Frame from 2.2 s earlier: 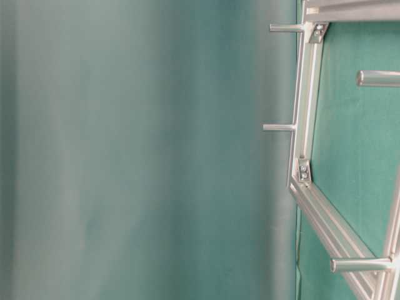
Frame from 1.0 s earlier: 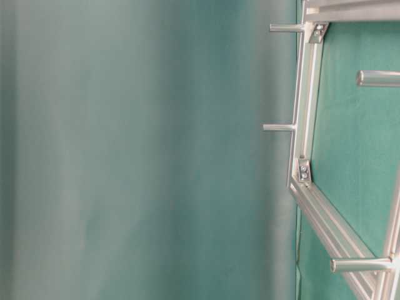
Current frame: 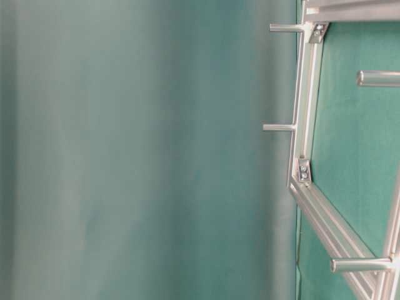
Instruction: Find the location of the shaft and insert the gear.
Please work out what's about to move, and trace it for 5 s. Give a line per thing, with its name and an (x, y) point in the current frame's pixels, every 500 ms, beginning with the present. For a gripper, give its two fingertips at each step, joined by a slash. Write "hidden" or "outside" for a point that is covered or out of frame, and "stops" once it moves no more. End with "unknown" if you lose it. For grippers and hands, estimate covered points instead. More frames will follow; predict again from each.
blue plastic gear: hidden hidden hidden hidden hidden (291, 3) (320, 31) (354, 57) (367, 80) (363, 111) (334, 96)
robot's right gripper: outside outside outside outside outside outside (296, 14)/(275, 25) (347, 44)/(312, 49) (366, 83)/(327, 84) (351, 115)/(312, 113) (320, 95)/(291, 90)

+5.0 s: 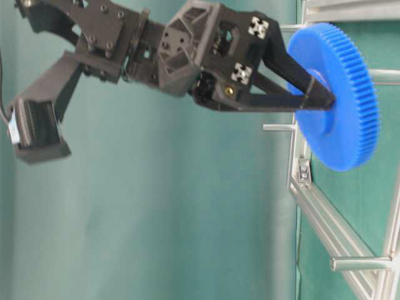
blue plastic gear: (334, 97) (333, 57) (345, 55) (349, 74) (328, 84) (343, 77) (347, 79) (344, 87) (348, 88) (349, 83) (356, 57)
robot's right gripper: (321, 96)/(291, 92) (318, 53)/(293, 49) (344, 36)/(314, 37) (331, 73)/(300, 71) (309, 89)/(284, 79) (330, 76)/(300, 71) (330, 82)/(300, 75) (328, 71)/(300, 64) (331, 67)/(307, 62) (340, 77)/(313, 71) (350, 35)/(322, 33)

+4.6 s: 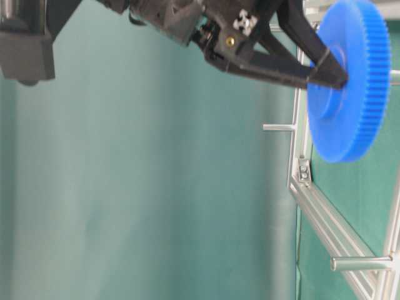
blue plastic gear: (349, 80) (358, 50) (350, 84) (354, 90) (358, 96) (360, 99) (356, 93) (357, 95) (366, 101) (376, 103) (384, 104)
aluminium frame with shafts: (353, 149) (353, 151) (352, 159) stops
robot's right gripper: (340, 67)/(313, 63) (349, 39)/(322, 36) (332, 80)/(308, 72) (330, 95)/(306, 86) (344, 98)/(317, 89) (354, 91)/(324, 83) (360, 67)/(329, 63) (351, 84)/(323, 77) (340, 102)/(314, 93) (353, 108)/(324, 98) (369, 106)/(337, 96)

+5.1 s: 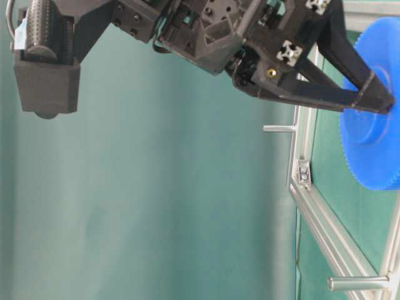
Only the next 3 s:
blue plastic gear: (385, 104) (385, 104) (388, 104) (397, 106) stops
robot's right gripper: (369, 106)/(337, 96) (369, 106)/(337, 96) (372, 105)/(335, 94) (324, 115)/(294, 102) (248, 95)/(232, 86) (250, 89)/(234, 81) (249, 59)/(235, 57)

